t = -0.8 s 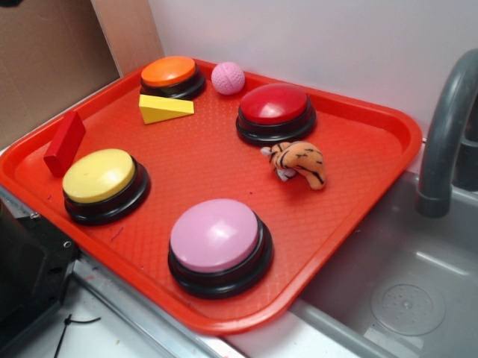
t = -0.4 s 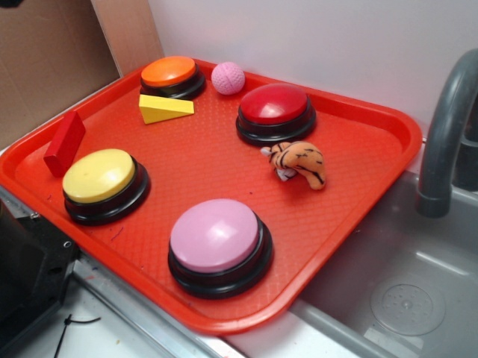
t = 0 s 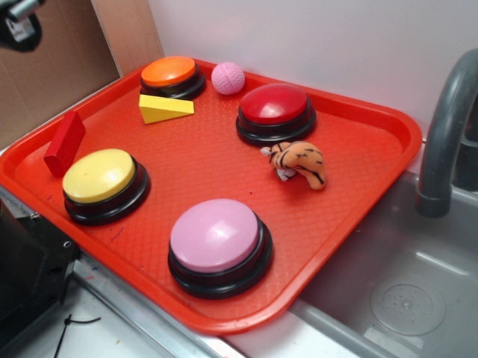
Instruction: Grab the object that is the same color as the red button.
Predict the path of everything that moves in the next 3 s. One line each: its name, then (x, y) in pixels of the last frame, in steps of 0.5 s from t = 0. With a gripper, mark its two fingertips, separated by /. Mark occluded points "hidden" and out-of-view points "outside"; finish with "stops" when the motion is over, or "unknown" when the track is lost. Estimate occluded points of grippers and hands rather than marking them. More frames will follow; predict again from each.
red rectangular block: (65, 143) (65, 143) (65, 143) (65, 143) (58, 130) (48, 114) (43, 104)
robot's right gripper: outside/(28, 43) outside/(38, 70) outside/(54, 102) (26, 141)/(76, 128) (46, 155)/(89, 147) (53, 150)/(79, 146) (38, 79)/(65, 75)

